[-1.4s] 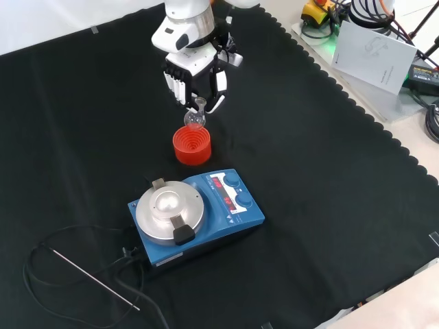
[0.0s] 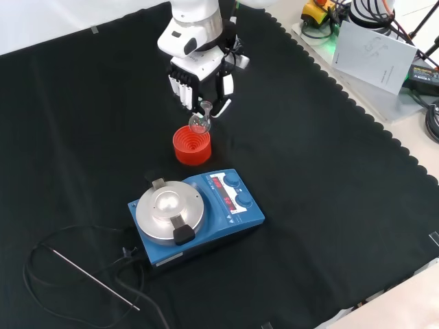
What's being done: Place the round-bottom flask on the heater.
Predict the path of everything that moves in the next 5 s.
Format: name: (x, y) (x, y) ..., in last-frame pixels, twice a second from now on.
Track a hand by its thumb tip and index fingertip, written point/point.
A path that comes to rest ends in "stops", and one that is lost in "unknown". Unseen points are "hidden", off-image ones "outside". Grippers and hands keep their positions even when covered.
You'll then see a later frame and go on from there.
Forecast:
clear glass round-bottom flask: (201, 119) (200, 123) (198, 128) (188, 134) (185, 141) (183, 148) (181, 155) (182, 163) (178, 171) (166, 176) (159, 174)
five-fingered robot hand: (213, 115)/(202, 114) (211, 119)/(200, 119) (210, 123)/(199, 123) (200, 129)/(188, 129) (198, 136)/(185, 136) (195, 143)/(183, 144) (193, 150)/(181, 151) (195, 157)/(183, 158) (190, 164)/(178, 166) (178, 170)/(165, 172) (171, 168)/(157, 170)

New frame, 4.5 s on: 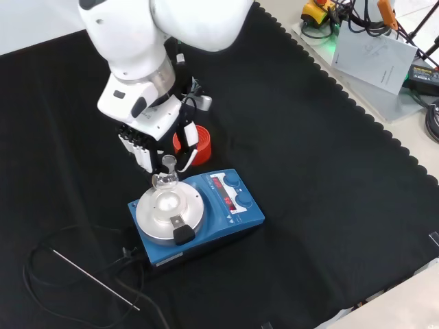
clear glass round-bottom flask: (166, 176) (159, 174) (173, 183) (176, 184) (175, 191) (173, 195) (172, 198) stops
five-fingered robot hand: (178, 170)/(165, 172) (171, 168)/(157, 170) (185, 178)/(170, 182) (188, 179)/(174, 182) (188, 186)/(174, 190) (189, 191)/(175, 196) (190, 192)/(172, 200) (192, 187)/(164, 200) (193, 181)/(156, 200) (197, 170)/(155, 191) (204, 151)/(163, 167)

